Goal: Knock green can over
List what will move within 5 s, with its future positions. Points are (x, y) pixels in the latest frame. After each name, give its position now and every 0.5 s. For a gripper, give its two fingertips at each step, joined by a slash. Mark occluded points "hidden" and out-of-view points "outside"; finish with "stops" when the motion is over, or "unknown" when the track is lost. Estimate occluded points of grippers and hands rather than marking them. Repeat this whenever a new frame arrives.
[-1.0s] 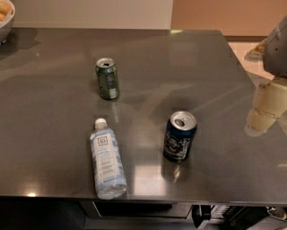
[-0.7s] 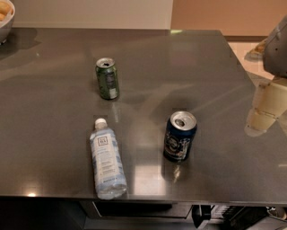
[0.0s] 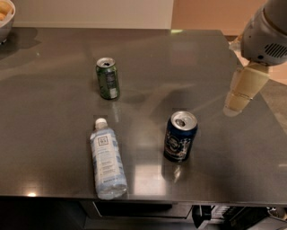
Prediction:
robot gripper: (230, 113)/(231, 46) (207, 96)/(214, 39) (184, 84)/(196, 33) (170, 82)/(181, 36) (155, 81)/(167, 39) (144, 80)/(157, 42) (140, 82)/(153, 44) (129, 85)/(145, 48) (117, 86)/(134, 50) (108, 88)/(124, 54) (103, 86)/(118, 56)

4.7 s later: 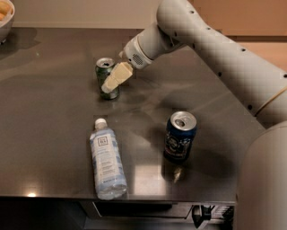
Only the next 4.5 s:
green soda can: (108, 79) (108, 76) (109, 73) (113, 68) (126, 69) (137, 74) (144, 82) (150, 87) (153, 90) (153, 91)
robot gripper: (105, 89)/(121, 55) (102, 85)/(116, 57) (100, 80)/(111, 60) (101, 74)/(111, 59) (113, 74)/(124, 60) (124, 78)/(136, 64) (130, 86)/(143, 71) (135, 92)/(149, 77) (139, 96)/(152, 81) (137, 103)/(159, 78)

